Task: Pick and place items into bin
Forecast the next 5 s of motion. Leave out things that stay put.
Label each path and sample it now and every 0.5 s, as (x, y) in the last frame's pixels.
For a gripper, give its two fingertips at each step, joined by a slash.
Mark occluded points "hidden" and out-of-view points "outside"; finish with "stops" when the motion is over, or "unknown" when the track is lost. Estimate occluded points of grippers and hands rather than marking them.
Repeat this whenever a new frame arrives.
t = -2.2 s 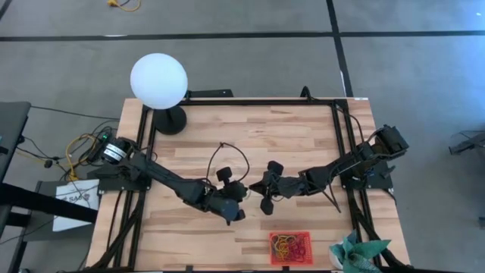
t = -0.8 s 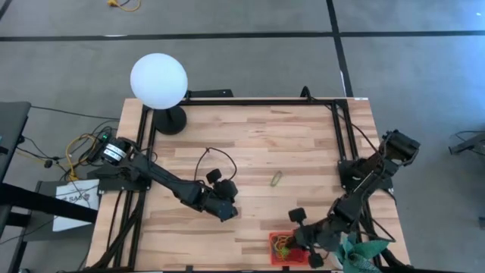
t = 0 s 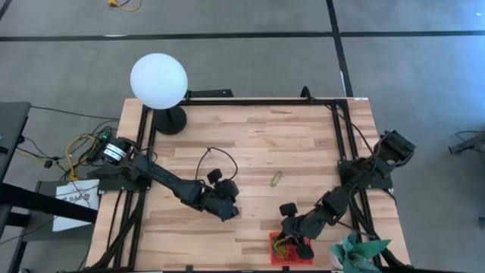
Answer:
robot's right gripper: (279, 244)/(277, 240) (277, 221)/(275, 216) (277, 188)/(276, 183) (277, 184)/(277, 180) (275, 186)/(274, 182) (273, 189)/(272, 185) (273, 188)/(273, 186) (275, 199)/(275, 199) (274, 192)/(274, 188) stops

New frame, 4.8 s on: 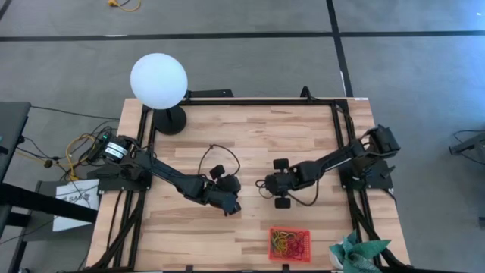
robot's right gripper: (272, 188)/(272, 184) (272, 193)/(272, 188) (271, 193)/(271, 188) (272, 198)/(271, 193) (270, 199)/(270, 195) (270, 198)/(269, 194) (270, 197)/(270, 197) (290, 247)/(290, 247) (288, 250)/(288, 250) (285, 247)/(285, 244) (286, 245)/(285, 241)

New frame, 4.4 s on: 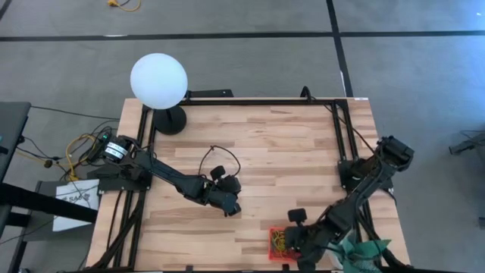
robot's left gripper: (238, 185)/(240, 190) (237, 190)/(239, 195) (228, 186)/(230, 191) (189, 169)/(190, 174) (190, 180)/(187, 186) (185, 169)/(183, 175) (185, 168)/(182, 174) (187, 165)/(185, 170) (189, 166)/(187, 171) (182, 161)/(180, 166) (186, 167)/(184, 172)
robot's right gripper: (286, 246)/(285, 244) (286, 247)/(285, 242) (291, 217)/(290, 212) (308, 193)/(306, 188) (327, 185)/(324, 181) (325, 179)/(322, 175) (322, 181)/(319, 178) (316, 179)/(314, 175) (311, 182)/(309, 178) stops

